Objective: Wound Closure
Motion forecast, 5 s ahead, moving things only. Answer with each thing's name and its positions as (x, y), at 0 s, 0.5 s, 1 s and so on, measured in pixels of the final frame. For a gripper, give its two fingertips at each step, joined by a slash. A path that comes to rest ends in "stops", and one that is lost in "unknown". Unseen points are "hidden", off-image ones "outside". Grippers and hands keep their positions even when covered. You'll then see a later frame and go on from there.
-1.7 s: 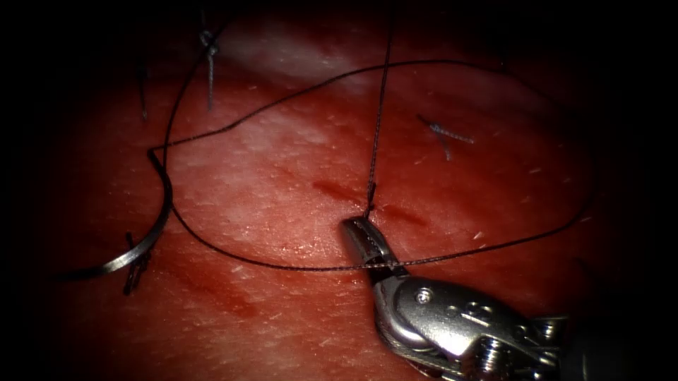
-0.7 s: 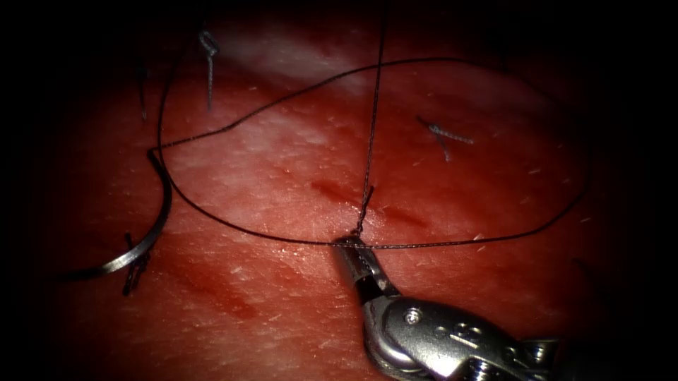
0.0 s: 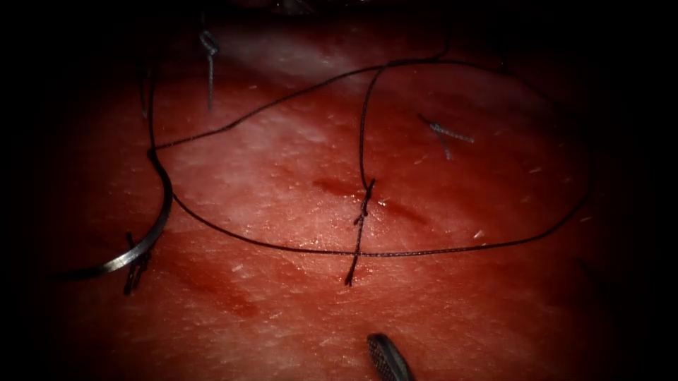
black suture thread: (354, 153) (353, 152) (352, 150) (352, 150) (356, 157) (356, 157) (354, 155) (353, 156) (352, 158) (352, 161) (352, 169)
left gripper: outside outside outside (318, 95)/(320, 111) (366, 181)/(366, 195) (367, 167)/(367, 181) (344, 142)/(344, 155) (341, 145)/(341, 158) (338, 149)/(338, 161) (335, 153)/(335, 165) (334, 159)/(334, 172)
right gripper: (371, 339)/(379, 336) (358, 268)/(365, 263) (345, 198)/(351, 190) (330, 132)/(334, 122) (305, 85)/(310, 75) (340, 127)/(342, 113) (357, 166)/(353, 152) (357, 203)/(346, 182) (357, 239)/(339, 211) (353, 276)/(329, 241) (337, 300)/(316, 270)

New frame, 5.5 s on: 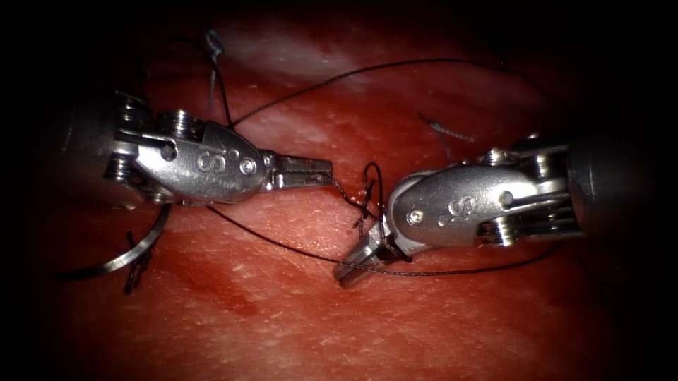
black suture thread: (352, 169) (345, 171) (339, 180) (332, 199) (328, 208) (327, 213) (326, 213) (325, 208) (331, 188) (343, 166) (347, 155)
left gripper: (333, 166)/(333, 180) (315, 228)/(315, 241) (309, 297)/(310, 311) (297, 356)/(298, 369) outside outside outside outside (329, 269)/(329, 297) (322, 132)/(319, 155) (321, 76)/(318, 96)
right gripper: (344, 285)/(336, 274) (358, 232)/(352, 221) (362, 204)/(356, 194) (364, 183)/(359, 173) (363, 185)/(359, 175) (359, 182)/(354, 170) (356, 171)/(352, 160) (373, 163)/(371, 139) (439, 168)/(442, 97) (423, 145)/(442, 81) (399, 133)/(422, 71)

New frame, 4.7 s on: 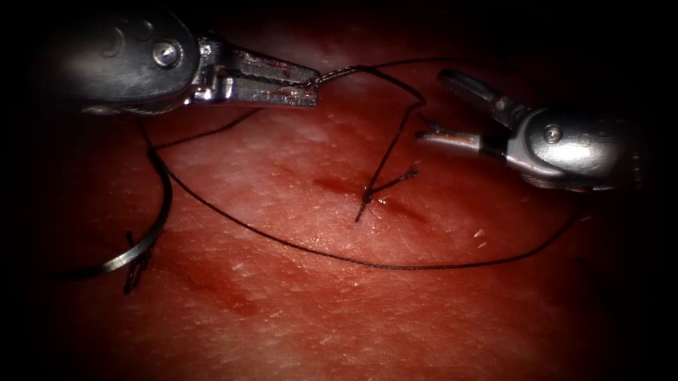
left gripper: (319, 77)/(316, 98) (323, 75)/(320, 95) (327, 73)/(323, 92) (335, 87)/(333, 103) (345, 105)/(343, 119) (350, 134)/(348, 148) (354, 166)/(352, 180) (360, 188)/(358, 202) (363, 205)/(361, 220) (363, 217)/(361, 232) (362, 218)/(360, 232)
right gripper: (417, 135)/(442, 74) (386, 132)/(409, 69) (355, 129)/(375, 64) (346, 153)/(365, 91) (343, 184)/(361, 126) (351, 175)/(369, 133) (361, 155)/(381, 132) (361, 166)/(402, 158) (358, 169)/(404, 176) (356, 162)/(392, 182) (361, 168)/(394, 181)

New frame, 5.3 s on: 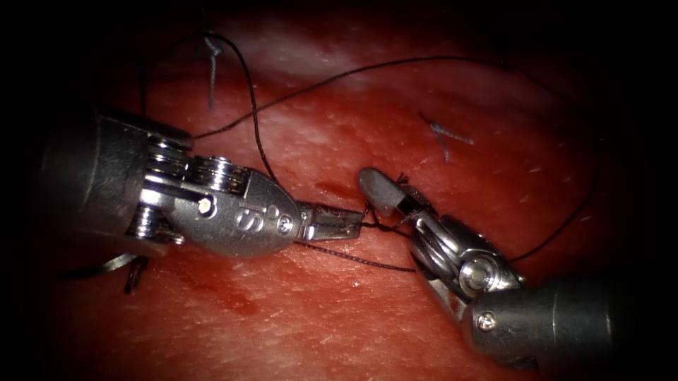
black suture thread: (347, 162) (347, 162) (348, 161) (351, 154) (352, 149) stops
left gripper: (361, 218)/(359, 233) (361, 220)/(357, 236) (357, 210)/(354, 226) (353, 138)/(351, 152) (356, 103)/(354, 116) outside outside outside outside outside outside
right gripper: (363, 171)/(395, 180) (364, 166)/(394, 172) (384, 159)/(394, 157) (396, 153)/(408, 151) (391, 155)/(403, 152) (371, 168)/(384, 163) (356, 189)/(370, 184) (351, 206)/(364, 201) (344, 218)/(357, 213) (345, 216)/(357, 211) (345, 226)/(369, 217)

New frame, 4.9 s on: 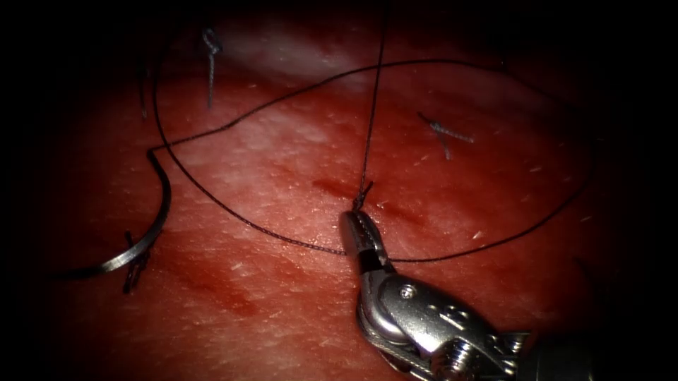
black suture thread: (357, 148) (358, 148) (357, 148) (355, 147) (354, 147) (355, 147) (358, 144) (358, 143) (357, 140) (365, 139) (371, 140)
left gripper: outside outside outside outside outside outside outside outside (419, 87)/(416, 93) (319, 87)/(326, 219) (308, 165)/(313, 316)
right gripper: (345, 215)/(358, 211) (344, 273)/(415, 244) (375, 254)/(442, 201) (366, 184)/(421, 146) (316, 142)/(368, 111) (299, 144)/(352, 109) (335, 116)/(344, 108) (427, 212)/(459, 183) (498, 290)/(550, 243) (492, 295)/(543, 247) (474, 300)/(528, 249)

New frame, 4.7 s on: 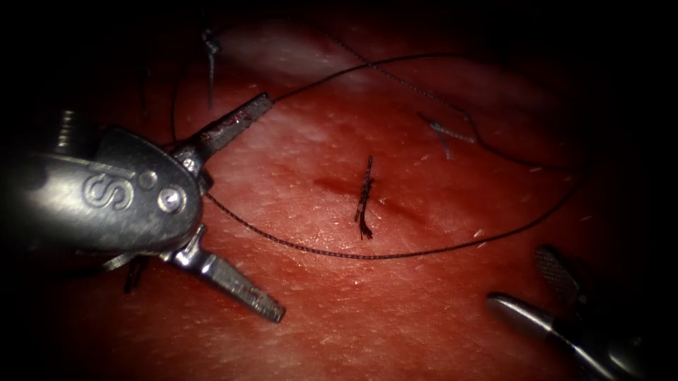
left gripper: (267, 99)/(281, 314) (336, 208)/(334, 317) (339, 221)/(339, 283) (363, 198)/(363, 258) (385, 192)/(381, 234) (375, 213)/(373, 225) (364, 191)/(362, 204) (368, 184)/(367, 196) (371, 182)/(370, 195) (365, 182)/(364, 195) (358, 185)/(356, 197)
right gripper: (489, 297)/(540, 249) (463, 302)/(519, 250) (460, 303)/(515, 250) (458, 303)/(514, 250) (454, 298)/(509, 243) (450, 287)/(503, 224) (363, 227)/(394, 154) (314, 217)/(342, 146) (290, 207)/(312, 144) (295, 191)/(302, 169) (286, 196)/(307, 139)

